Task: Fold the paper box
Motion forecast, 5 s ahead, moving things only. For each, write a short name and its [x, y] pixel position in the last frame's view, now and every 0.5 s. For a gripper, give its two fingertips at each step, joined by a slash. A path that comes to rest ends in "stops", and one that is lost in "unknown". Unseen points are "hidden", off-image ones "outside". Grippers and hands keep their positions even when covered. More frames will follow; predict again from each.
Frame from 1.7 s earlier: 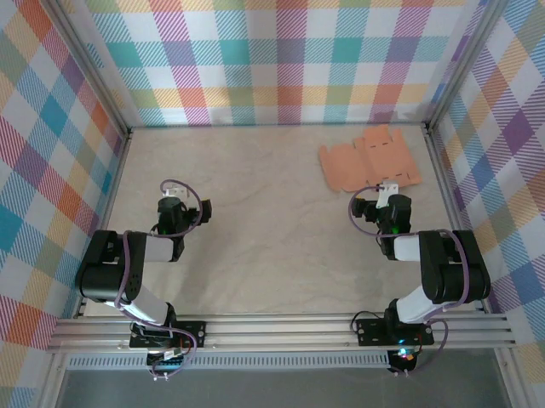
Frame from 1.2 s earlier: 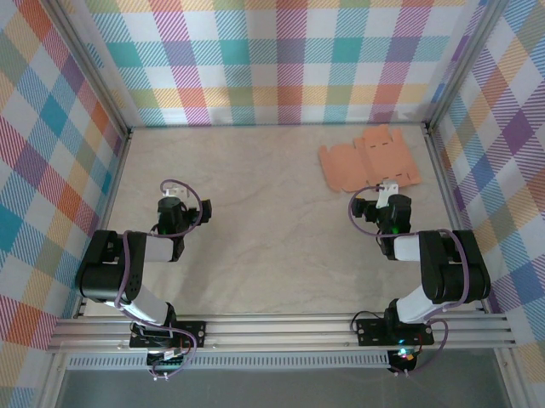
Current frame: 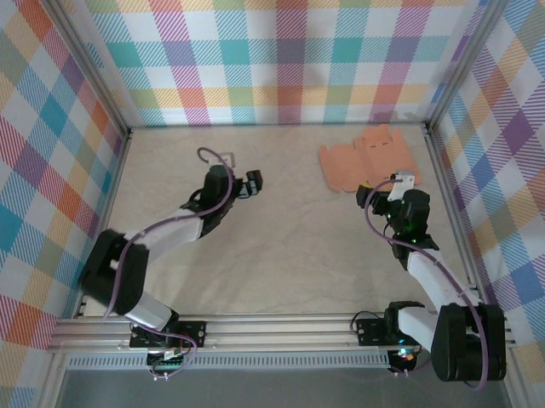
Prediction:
orange cardboard box blank: [370, 161] [370, 161] [370, 161] [367, 165] [359, 175] [329, 189] [286, 207] [279, 215] stops
robot's left gripper: [228, 178]/[255, 174] [289, 182]/[308, 170] [315, 180]/[324, 174] [326, 178]/[331, 175] [330, 179]/[330, 179] [284, 191]/[284, 191] [237, 212]/[237, 212] [217, 194]/[247, 188] [254, 213]/[273, 208] [258, 219]/[268, 216] [258, 218]/[270, 214]
robot's right gripper: [364, 184]/[393, 186] [363, 191]/[392, 193] [363, 198]/[390, 201] [362, 199]/[389, 203] [361, 200]/[388, 205] [366, 183]/[394, 190] [360, 183]/[385, 192] [354, 184]/[377, 196] [337, 200]/[351, 217] [323, 210]/[332, 221] [323, 211]/[324, 212]

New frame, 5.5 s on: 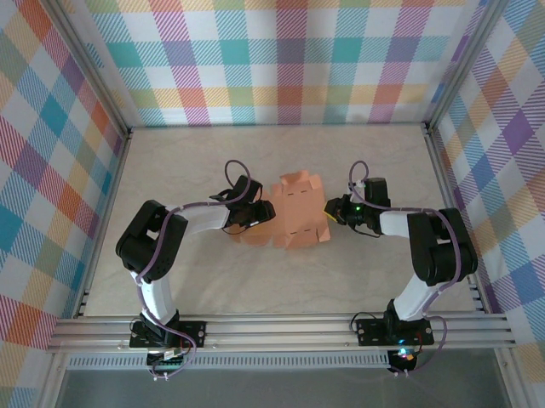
orange cardboard box blank: [281, 212] [286, 214] [291, 216] [295, 217] [292, 220] [284, 217] [277, 215] [276, 217] [275, 219] [276, 222] [276, 224]
robot's left gripper: [258, 218]/[270, 214] [254, 219]/[273, 212] [245, 205]/[271, 196] [237, 206]/[263, 196] [236, 209]/[261, 199] [237, 192]/[263, 187] [256, 172]/[280, 177] [273, 164]/[285, 173] [284, 162]/[291, 169] [286, 171]/[289, 174] [285, 175]/[286, 175]
robot's right gripper: [322, 209]/[324, 210] [324, 211]/[324, 211] [331, 203]/[331, 203] [333, 204]/[333, 204] [334, 206]/[334, 206] [325, 200]/[325, 200] [313, 199]/[313, 199] [312, 194]/[312, 194] [310, 197]/[310, 197] stops

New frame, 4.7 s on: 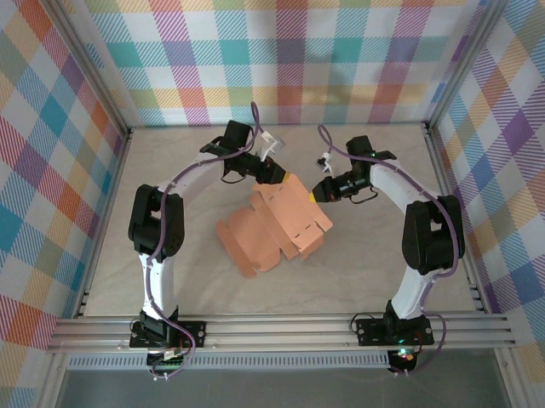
orange cardboard box blank: [276, 222] [277, 225] [277, 225] [276, 221] [276, 219] [276, 214] [276, 211] [276, 215] [277, 217] stops
robot's left gripper: [286, 174]/[288, 176] [287, 177]/[287, 178] [292, 181]/[292, 181] [299, 183]/[300, 184] [302, 184]/[303, 185] [304, 182]/[311, 190] [254, 163]/[270, 169] [249, 189]/[258, 194] [252, 197]/[259, 201] [253, 190]/[260, 194] [258, 191]/[259, 191]

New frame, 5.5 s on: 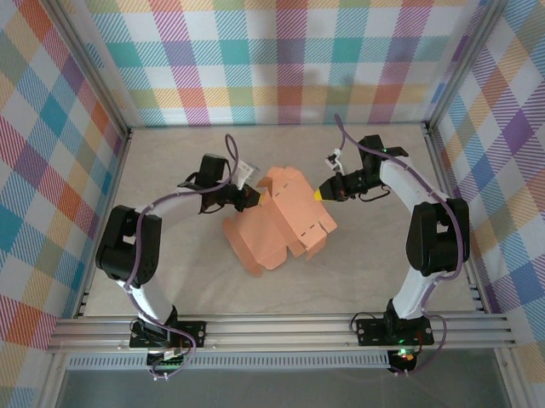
orange cardboard box blank: [280, 220] [289, 226] [295, 227] [292, 229] [293, 229] [290, 224] [287, 224] [289, 222] stops
robot's left gripper: [263, 197]/[263, 197] [275, 211]/[275, 211] [283, 215]/[283, 215] [277, 197]/[289, 210] [250, 183]/[269, 189] [270, 203]/[276, 206] [279, 234]/[279, 234] stops
robot's right gripper: [316, 198]/[316, 198] [316, 196]/[316, 196] [316, 195]/[316, 195] [319, 196]/[319, 196] [324, 200]/[324, 200] [325, 201]/[325, 201] [321, 204]/[321, 204] [321, 203]/[324, 203] [326, 204]/[328, 204] stops

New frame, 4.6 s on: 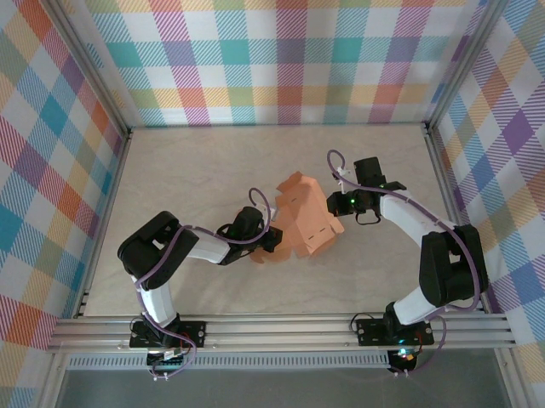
robot's left gripper: [282, 233]/[282, 233] [281, 233]/[281, 233] [278, 233]/[281, 234] [252, 211]/[266, 214] [210, 189]/[226, 185] [219, 180]/[235, 176] [223, 183]/[238, 179] [228, 179]/[242, 175] [245, 179]/[255, 178] [254, 191]/[262, 191] [263, 193]/[268, 195]
robot's right gripper: [327, 206]/[328, 206] [328, 208]/[329, 208] [327, 209]/[327, 209] [322, 209]/[322, 209] [313, 202]/[313, 202] [308, 196]/[308, 196] [300, 197]/[300, 197] [297, 195]/[297, 195] [298, 197]/[298, 197] stops

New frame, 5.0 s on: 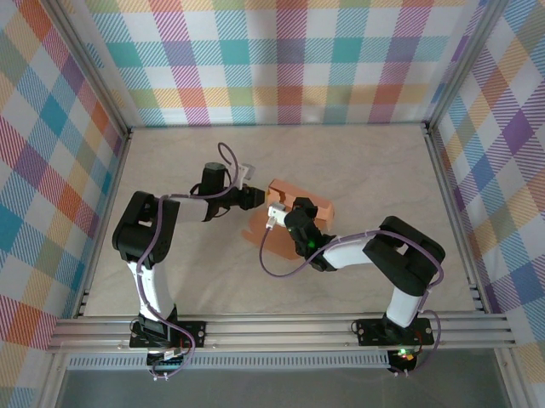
orange cardboard box blank: [290, 219] [291, 219] [291, 219] [291, 220] [286, 228] [284, 231] [282, 232] [279, 232] [276, 230] [274, 230] [271, 230]
robot's left gripper: [262, 192]/[268, 195] [269, 199]/[272, 200] [272, 198]/[276, 200] [272, 199]/[277, 202] [267, 205]/[272, 208] [264, 213]/[268, 215] [263, 211]/[269, 214] [257, 211]/[264, 213] [251, 214]/[258, 216] stops
robot's right gripper: [301, 198]/[301, 198] [301, 198]/[301, 198] [303, 199]/[303, 199] [302, 202]/[302, 202] [297, 206]/[297, 206] [294, 211]/[294, 211] [293, 211]/[293, 211] [290, 208]/[290, 208] [288, 209]/[288, 209] [285, 209]/[285, 209] [281, 212]/[281, 212]

